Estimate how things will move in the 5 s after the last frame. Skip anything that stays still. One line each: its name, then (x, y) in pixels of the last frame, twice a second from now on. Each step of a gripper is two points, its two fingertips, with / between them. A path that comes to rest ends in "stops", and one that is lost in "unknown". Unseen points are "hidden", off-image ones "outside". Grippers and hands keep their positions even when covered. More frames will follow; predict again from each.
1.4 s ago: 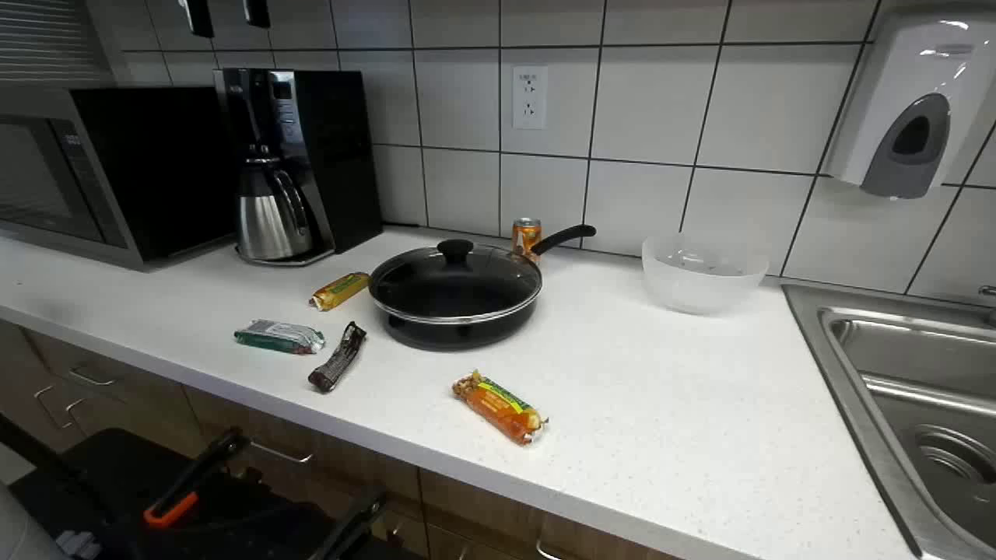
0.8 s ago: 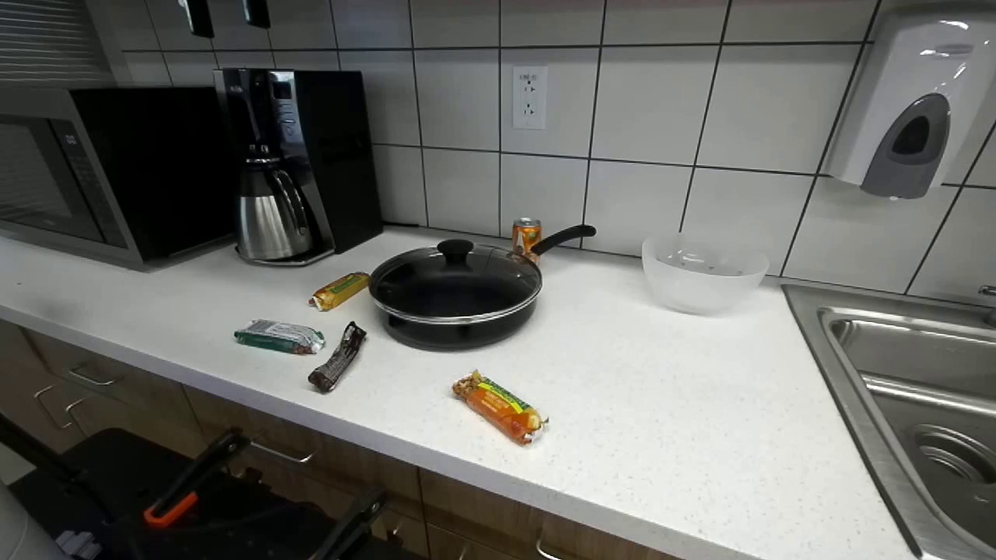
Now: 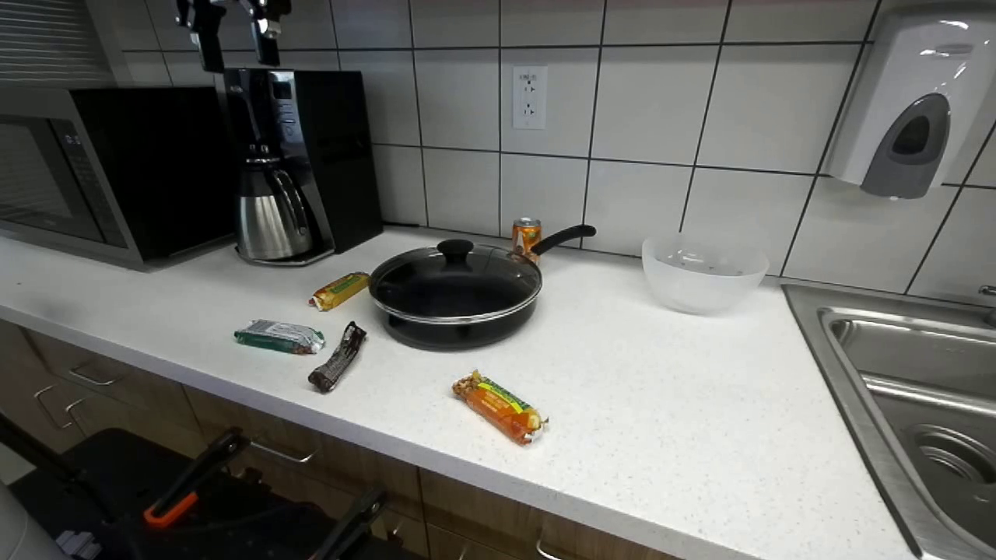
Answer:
gripper: (276, 65)/(221, 71) (285, 121)/(232, 124) (295, 166)/(243, 166) (313, 198)/(262, 197) (335, 218)/(285, 213) (365, 229)/(317, 221) (401, 244)/(354, 233) (431, 248)/(385, 238) (458, 253)/(414, 243) (475, 257)/(433, 248) (478, 255)/(437, 246)

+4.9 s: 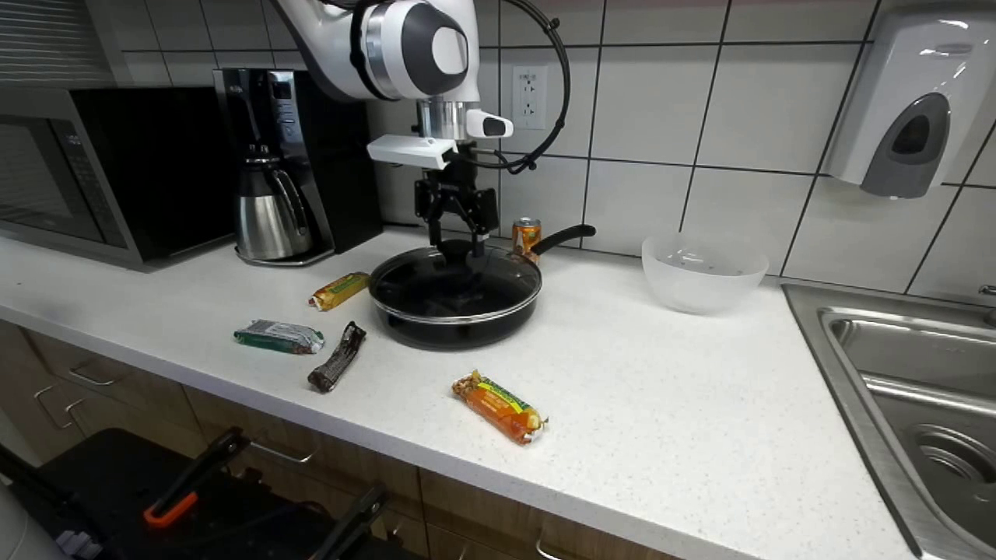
glass lid with black knob: (454, 282) (454, 281) (453, 280) (452, 280) (448, 279) (447, 274) (454, 269) (474, 276) (506, 291) (541, 308) (582, 330)
gripper: (478, 255)/(437, 246) (476, 255)/(435, 246) (472, 257)/(437, 249) (470, 259)/(442, 253) (464, 258)/(435, 251) (463, 250)/(434, 244) (471, 243)/(442, 236) (490, 249)/(460, 240) (525, 263)/(494, 251) (560, 278)/(528, 263) (601, 300)/(567, 280)

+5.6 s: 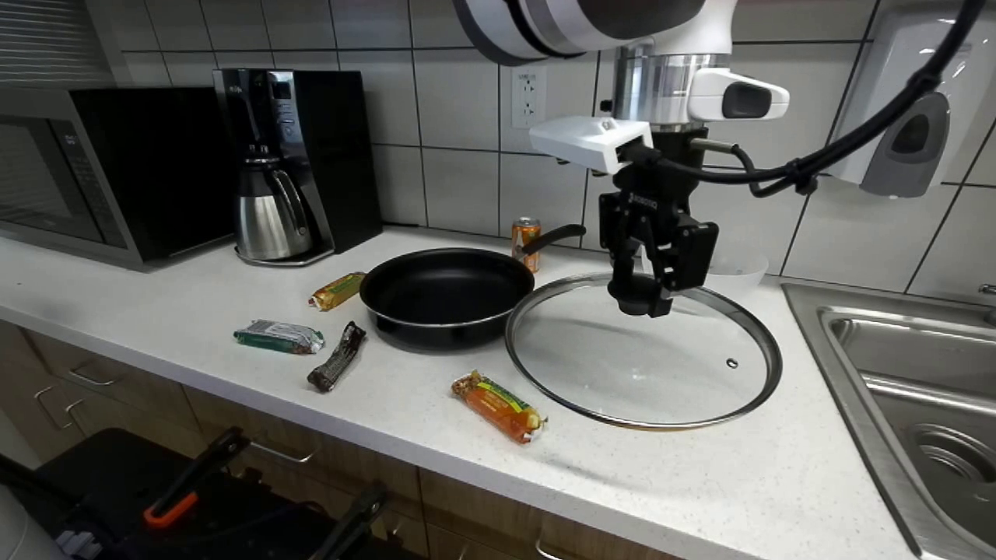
glass lid with black knob: (643, 348) (686, 366) (705, 384) (701, 390) (692, 394) (688, 398) stops
gripper: (659, 317)/(622, 295) (703, 336)/(665, 310) (722, 359)/(687, 331) (718, 369)/(686, 341) (709, 375)/(679, 346) (708, 380)/(679, 351) (704, 380)/(676, 351) (709, 379)/(677, 346) (714, 360)/(672, 319) (664, 338)/(626, 300) (596, 349)/(567, 308)

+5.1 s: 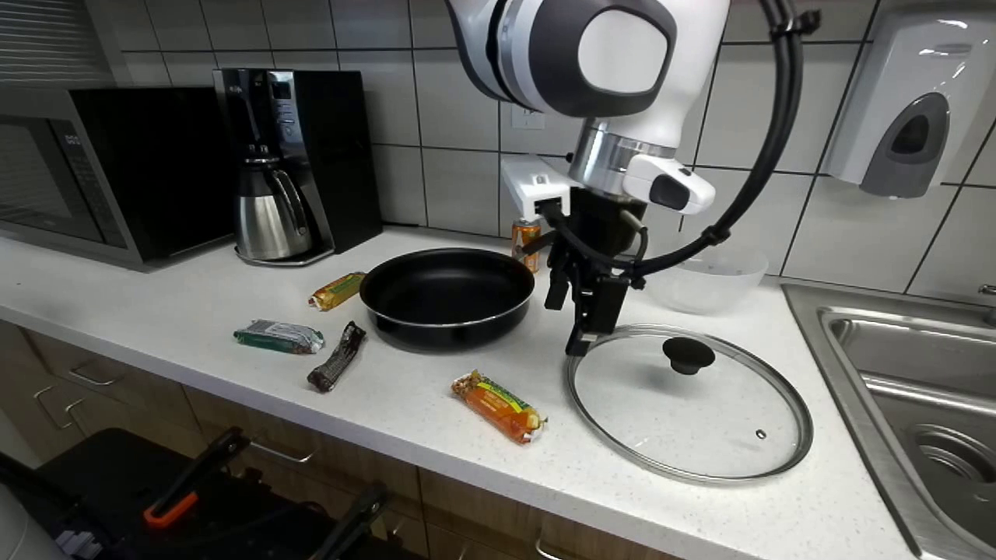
orange granola bar: (500, 406) (500, 406) (500, 406) (500, 406) (500, 406) (500, 406) (498, 407) (497, 408) (499, 384) (501, 354) (498, 308)
gripper: (578, 354)/(553, 312) (520, 391)/(510, 344) (495, 424)/(497, 373) (495, 428)/(502, 377) (493, 432)/(503, 382) (494, 437)/(505, 386) (491, 438)/(504, 388) (495, 428)/(501, 404) (497, 411)/(501, 389) (508, 372)/(509, 353) (505, 320)/(502, 305)

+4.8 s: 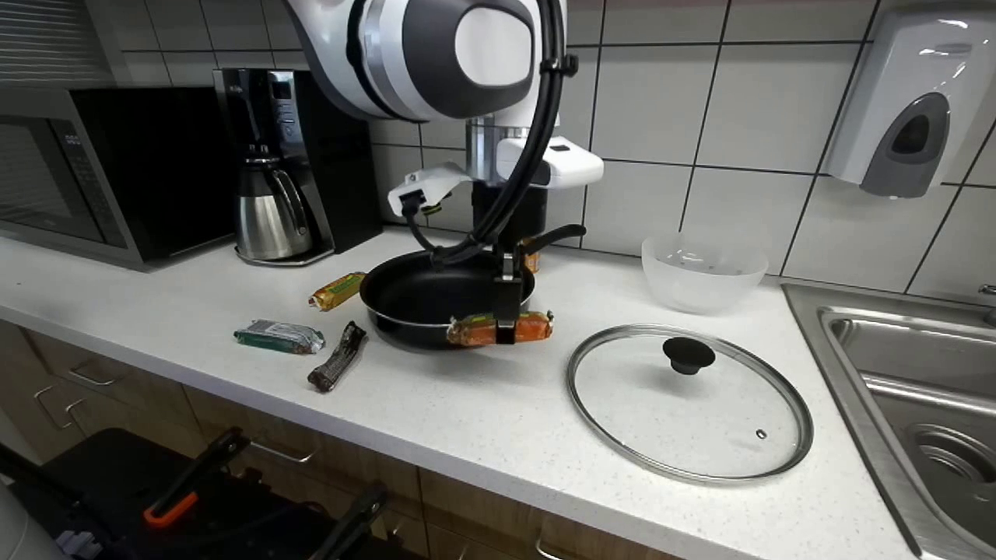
orange granola bar: (500, 328) (497, 279) (480, 284) (466, 297) (462, 309) stops
gripper: (506, 342)/(505, 325) (505, 291)/(501, 278) (491, 281)/(486, 270) (472, 308)/(467, 297) (468, 321)/(462, 310) (466, 320)/(456, 303) (452, 296)/(438, 276) (423, 270)/(407, 252) (388, 251)/(370, 237) (369, 242)/(346, 231) (360, 246)/(335, 237)

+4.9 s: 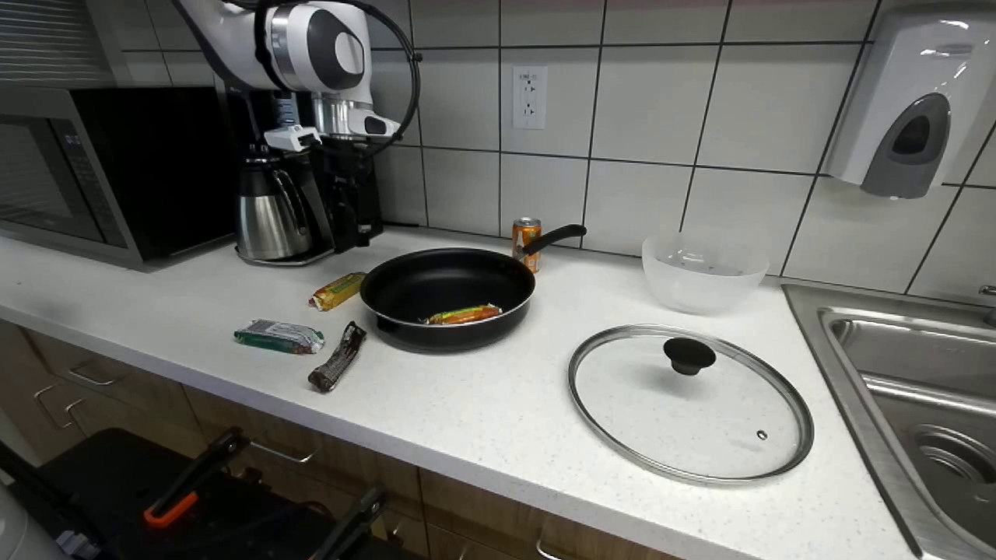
yellow granola bar: (339, 291) (339, 291) (339, 291) (339, 291) (339, 291) (339, 291) (339, 291) (339, 282) (338, 272) (343, 248) (352, 235)
gripper: (364, 246)/(340, 236) (344, 248)/(319, 240) (353, 265)/(328, 258) (358, 276)/(335, 267) (356, 281)/(333, 270) (349, 292)/(327, 281) (348, 296)/(326, 284) (343, 295)/(332, 288) (344, 280)/(333, 275) (350, 250)/(338, 245) (360, 240)/(347, 235)

